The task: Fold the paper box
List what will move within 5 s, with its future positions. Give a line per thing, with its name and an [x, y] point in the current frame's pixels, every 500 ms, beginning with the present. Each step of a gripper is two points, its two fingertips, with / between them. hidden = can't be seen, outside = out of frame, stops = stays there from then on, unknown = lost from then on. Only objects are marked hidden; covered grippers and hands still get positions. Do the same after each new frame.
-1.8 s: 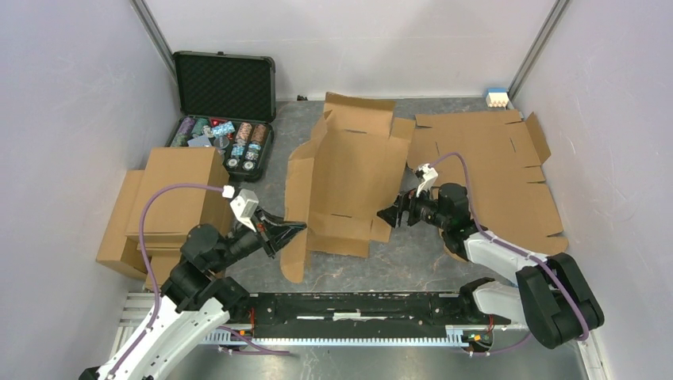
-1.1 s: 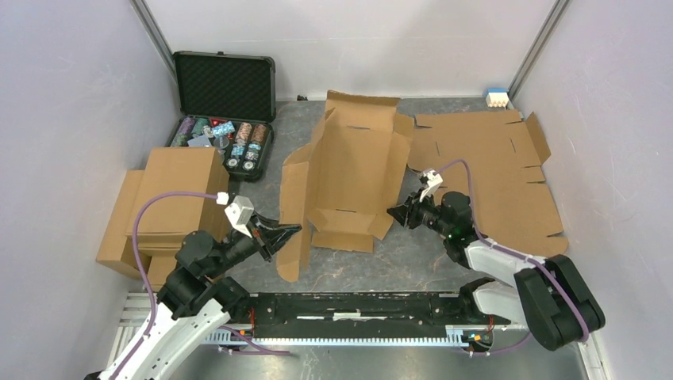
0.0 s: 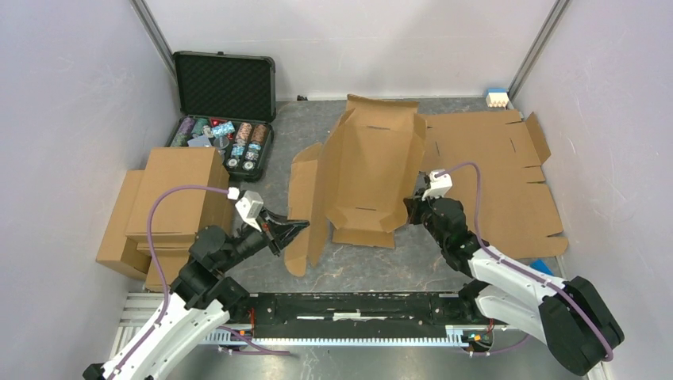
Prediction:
brown cardboard box with flaps: [357, 180] [368, 179] [379, 178] [379, 184] [377, 185] [376, 184] [374, 184] [370, 184] stops
robot's left gripper: [309, 221]/[309, 221] [326, 219]/[326, 219] [333, 223]/[333, 223] [342, 236]/[342, 236] stops
robot's right gripper: [407, 198]/[407, 198] [421, 192]/[421, 192] [424, 193]/[424, 193] [414, 201]/[416, 201] [403, 211]/[411, 209] [389, 221]/[408, 212] [382, 230]/[403, 215] [378, 234]/[397, 217] [381, 231]/[399, 217] [383, 220]/[397, 211] [386, 216]/[398, 211]

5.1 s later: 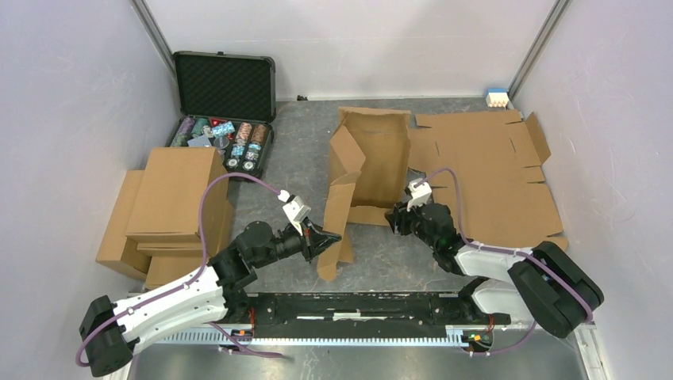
brown cardboard box with flaps: [365, 181] [364, 179] [363, 178] [358, 177] [350, 173] [350, 173] [345, 172] [341, 169] [341, 169] [339, 167] [333, 159]
robot's left gripper: [341, 236]/[341, 236] [341, 236]/[341, 236] [341, 236]/[341, 236] [341, 237]/[341, 237] [342, 239]/[342, 239] [341, 238]/[341, 238] [320, 230]/[324, 234] [290, 218]/[308, 223] [292, 219]/[309, 223] [296, 215]/[304, 218] [303, 213]/[303, 213]
robot's right gripper: [386, 214]/[397, 209] [387, 216]/[408, 210] [378, 209]/[401, 196] [377, 200]/[392, 192] [372, 193]/[385, 188] [372, 191]/[382, 188] [379, 190]/[381, 189] [386, 199]/[391, 198] [379, 197]/[403, 186] [363, 193]/[383, 175] [359, 192]/[377, 173]

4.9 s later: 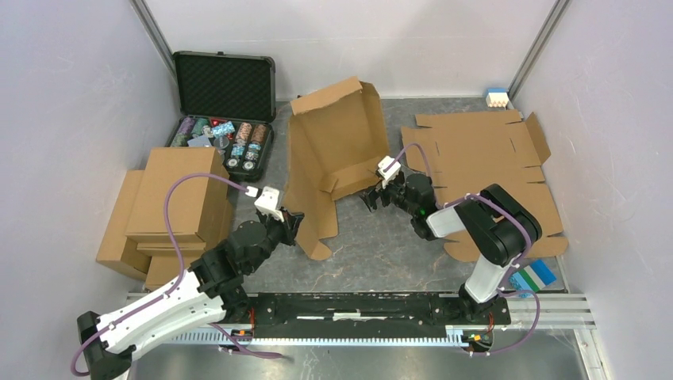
brown cardboard box with flaps: [333, 160] [332, 155] [331, 153] [332, 152] [329, 154] [332, 161] [342, 178] [349, 192] [349, 194] [348, 196] [342, 197]
robot's left gripper: [303, 213]/[303, 213] [305, 212]/[305, 212] [308, 212]/[308, 212] [313, 213]/[313, 213] [315, 214]/[315, 214] [312, 216]/[312, 216] [314, 224]/[314, 224] [318, 233]/[318, 233] [322, 238]/[322, 238] stops
robot's right gripper: [359, 192]/[377, 173] [373, 183]/[393, 167] [379, 141]/[401, 130] [363, 109]/[379, 97] [354, 123]/[359, 117] [365, 134]/[365, 134] [389, 179]/[389, 179] [393, 193]/[393, 193] [388, 208]/[392, 206] [371, 213]/[388, 201] [361, 227]/[378, 206]

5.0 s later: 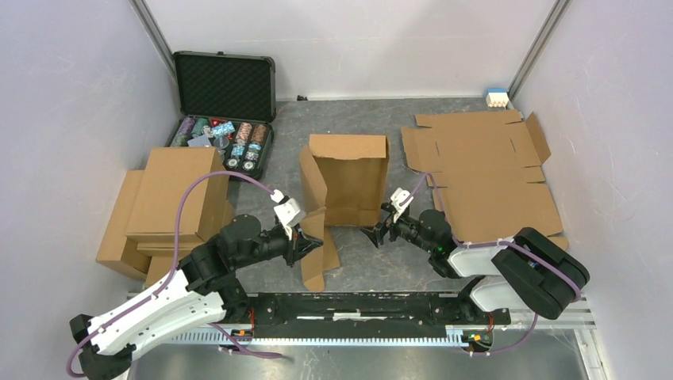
brown cardboard box with flaps: [342, 197] [337, 196] [336, 195] [333, 195] [330, 201] [329, 203] [329, 203] [329, 204] [329, 205] [329, 200] [330, 200]
robot's left gripper: [323, 241]/[323, 241] [325, 243]/[325, 243] [325, 242]/[328, 248] [303, 230]/[319, 249] [281, 219]/[303, 239] [260, 194]/[275, 198] [252, 180]/[267, 174] [284, 203]/[292, 195] [296, 208]/[305, 201] [299, 205]/[308, 197] [294, 207]/[305, 197]
robot's right gripper: [361, 227]/[377, 206] [360, 223]/[373, 207] [365, 216]/[374, 207] [364, 214]/[374, 205] [363, 214]/[374, 205] [362, 214]/[374, 204] [362, 215]/[374, 204] [360, 215]/[372, 203] [357, 217]/[369, 205] [359, 210]/[368, 203] [358, 209]/[375, 197]

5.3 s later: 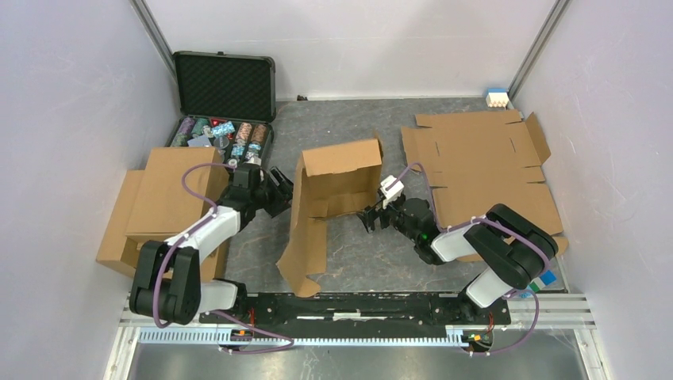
brown cardboard box with flaps: [330, 202] [331, 198] [331, 193] [332, 190] [334, 186] [336, 183] [338, 180] stops
robot's left gripper: [290, 204]/[303, 191] [297, 197]/[309, 183] [302, 192]/[313, 179] [304, 193]/[316, 180] [308, 192]/[319, 179] [308, 192]/[319, 179] [308, 192]/[319, 179] [311, 193]/[323, 181] [305, 188]/[316, 176] [305, 162]/[317, 149] [317, 164]/[328, 153]
robot's right gripper: [358, 211]/[378, 195] [352, 207]/[370, 187] [354, 197]/[374, 182] [357, 190]/[379, 178] [361, 187]/[380, 181] [365, 188]/[385, 183] [363, 181]/[384, 176] [371, 181]/[389, 179] [366, 183]/[366, 183] [354, 172]/[354, 172] [350, 168]/[350, 168]

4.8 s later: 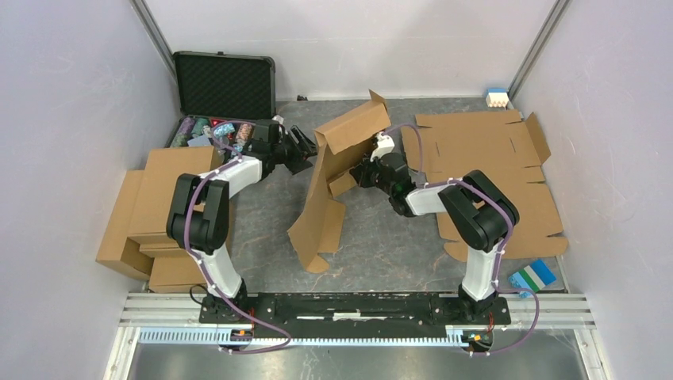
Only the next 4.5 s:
robot's left gripper: [313, 163]/[324, 152] [325, 167]/[335, 158] [329, 170]/[338, 162] [330, 171]/[339, 163] [328, 173]/[338, 165] [329, 174]/[338, 166] [329, 174]/[338, 167] [322, 174]/[333, 165] [301, 179]/[317, 167] [275, 208]/[293, 198]
robot's right gripper: [352, 170]/[352, 169] [352, 174]/[352, 174] [351, 173]/[351, 173] [347, 174]/[347, 174] [346, 175]/[346, 175] [343, 174]/[343, 174] [345, 183]/[345, 183] [353, 177]/[353, 177] [382, 179]/[385, 178] [392, 174]/[415, 169]

